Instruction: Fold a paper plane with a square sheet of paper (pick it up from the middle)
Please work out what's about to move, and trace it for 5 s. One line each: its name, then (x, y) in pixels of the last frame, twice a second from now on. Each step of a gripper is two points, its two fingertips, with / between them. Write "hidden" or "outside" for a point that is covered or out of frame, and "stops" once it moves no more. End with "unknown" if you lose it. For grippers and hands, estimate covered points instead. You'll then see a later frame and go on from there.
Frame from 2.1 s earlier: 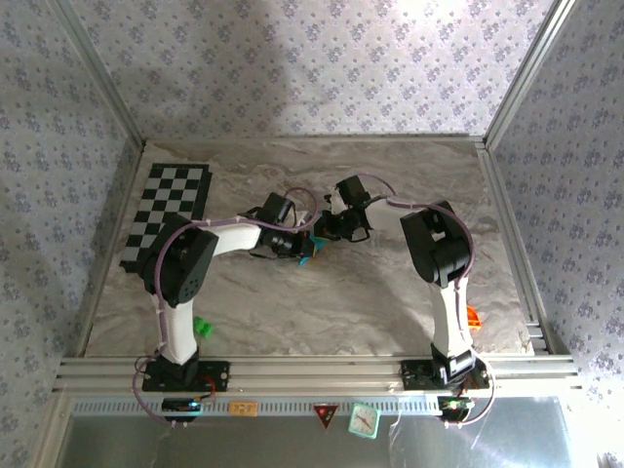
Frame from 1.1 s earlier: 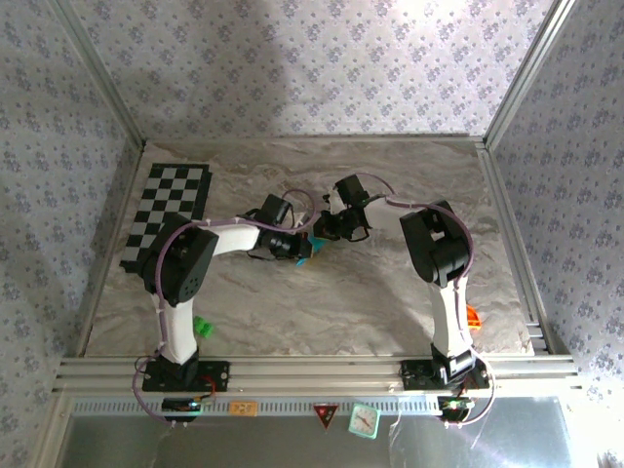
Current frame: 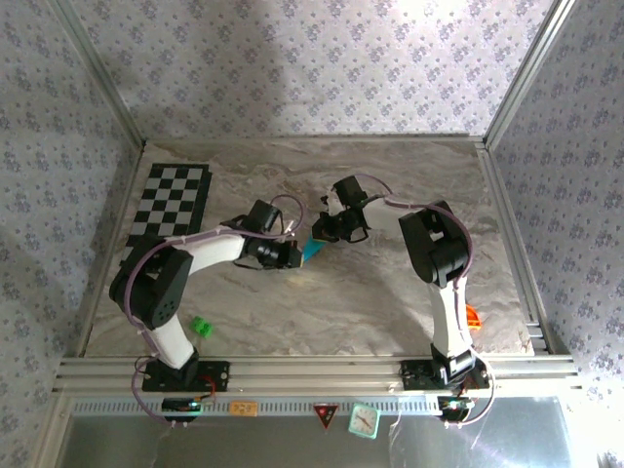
robot's left gripper: (300, 264)/(301, 264) (296, 255)/(304, 255) (296, 262)/(301, 261) (296, 262)/(299, 262) (296, 262)/(299, 262) (296, 262)/(299, 262) (299, 245)/(305, 244) (318, 243)/(319, 243) (315, 247)/(315, 247) stops
robot's right gripper: (314, 238)/(315, 238) (314, 237)/(315, 238) (314, 237)/(315, 237) (314, 237)/(315, 237) (315, 233)/(317, 233) (323, 231)/(325, 232) (323, 231)/(325, 232) (323, 231)/(325, 232) (323, 231)/(325, 231) (326, 226)/(328, 226) (333, 225)/(335, 225)

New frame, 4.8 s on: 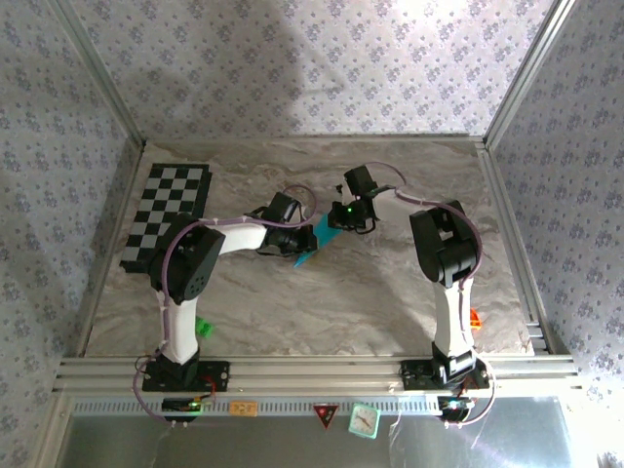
robot's left gripper: (315, 249)/(315, 249) (315, 249)/(316, 249) (321, 239)/(323, 239) (322, 244)/(322, 243) (321, 245)/(322, 245) (322, 245)/(322, 245) (322, 245)/(322, 245) (321, 246)/(322, 246) (328, 238)/(329, 238) (328, 246)/(328, 246) (321, 255)/(322, 255)
robot's right gripper: (331, 225)/(333, 225) (335, 226)/(336, 227) (337, 227)/(338, 227) (338, 225)/(339, 226) (329, 225)/(329, 225) (334, 233)/(334, 233) (366, 214)/(366, 214) (332, 229)/(332, 229) stops

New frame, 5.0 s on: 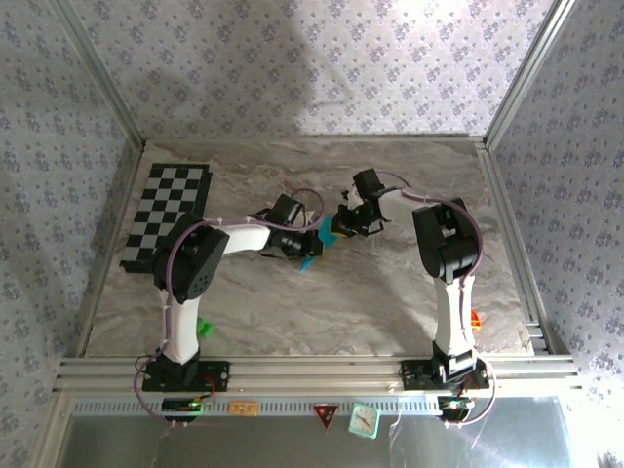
robot's left gripper: (321, 255)/(322, 255) (310, 269)/(311, 269) (292, 272)/(297, 271) (238, 239)/(262, 228) (221, 245)/(249, 231) (225, 246)/(253, 233) (227, 249)/(255, 236) (228, 249)/(255, 236) (228, 249)/(256, 236) (230, 249)/(257, 235) (237, 240)/(261, 223)
robot's right gripper: (334, 233)/(334, 233) (333, 233)/(334, 233) (334, 230)/(335, 230) (320, 223)/(336, 224) (311, 227)/(331, 229) (314, 231)/(336, 232) (325, 233)/(342, 234) (330, 230)/(344, 231) (338, 233)/(344, 234) (343, 220)/(343, 221) (328, 212)/(328, 212)

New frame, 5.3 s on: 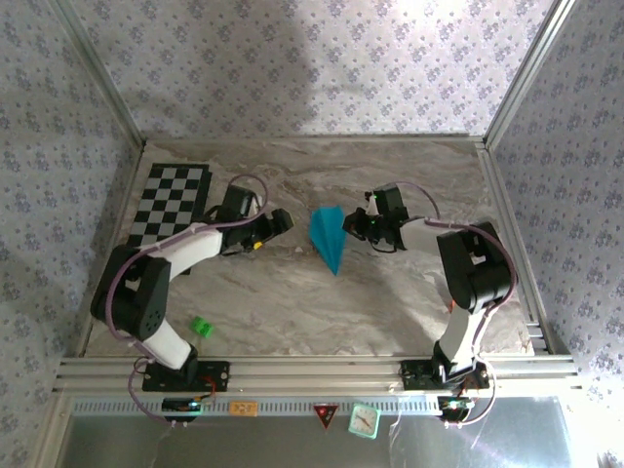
robot's left gripper: (264, 239)/(289, 225) (303, 235)/(319, 228) (317, 234)/(319, 233) (313, 232)/(313, 232) (310, 234)/(311, 233) stops
robot's right gripper: (343, 226)/(344, 226) (352, 228)/(352, 228) (353, 227)/(353, 227) (355, 225)/(355, 225) (353, 227)/(359, 231) (336, 241)/(349, 244) (328, 249)/(340, 250) (321, 254)/(336, 253) (320, 251)/(336, 249) (327, 250)/(338, 248) (328, 250)/(338, 248)

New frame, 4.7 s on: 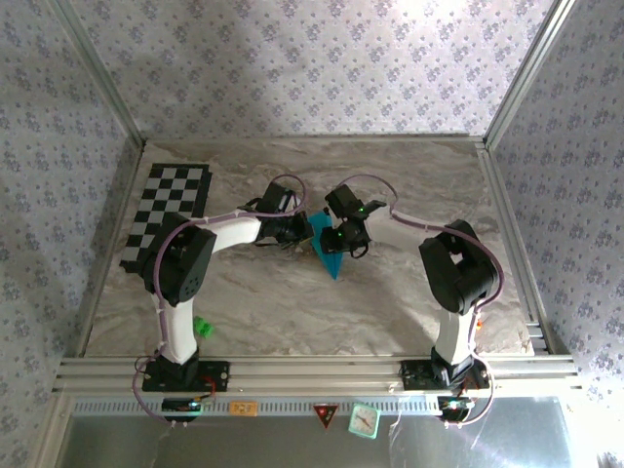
blue paper plane: (328, 239) (330, 239) (331, 239) (334, 239) (340, 221) (346, 203) (346, 202) (343, 204) (343, 203) (345, 201) (347, 199)
robot's left gripper: (311, 236)/(312, 235) (301, 234)/(309, 230) (280, 231)/(294, 223) (263, 233)/(286, 220) (247, 234)/(274, 219) (245, 238)/(273, 223) (246, 239)/(273, 224) (246, 239)/(274, 224) (247, 239)/(275, 224) (241, 233)/(270, 219) (202, 211)/(235, 196)
robot's right gripper: (327, 248)/(337, 246) (329, 250)/(339, 248) (332, 253)/(341, 252) (336, 252)/(338, 252) (348, 216)/(348, 216) (349, 209)/(352, 209) (346, 215)/(352, 215) (343, 217)/(353, 217) (340, 214)/(354, 214) (341, 210)/(357, 210) (363, 171)/(395, 177)

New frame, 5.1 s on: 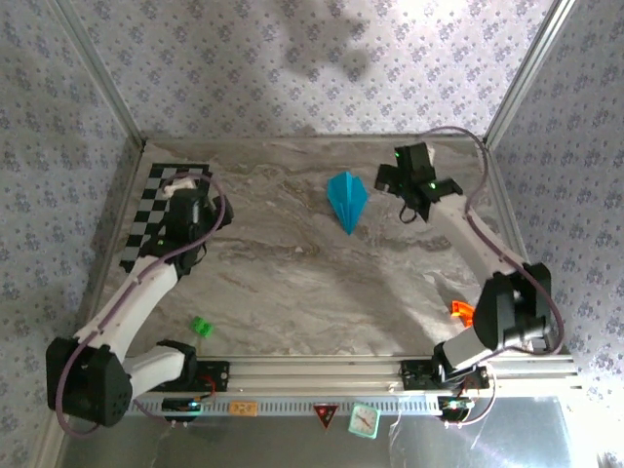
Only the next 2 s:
robot's left gripper: (185, 216)/(218, 202) (147, 242)/(182, 228) (170, 235)/(203, 229) (178, 230)/(210, 226) (178, 223)/(210, 220)
robot's right gripper: (387, 176)/(422, 185) (454, 221)/(486, 239) (441, 227)/(474, 239) (421, 225)/(454, 229) (421, 223)/(455, 227)

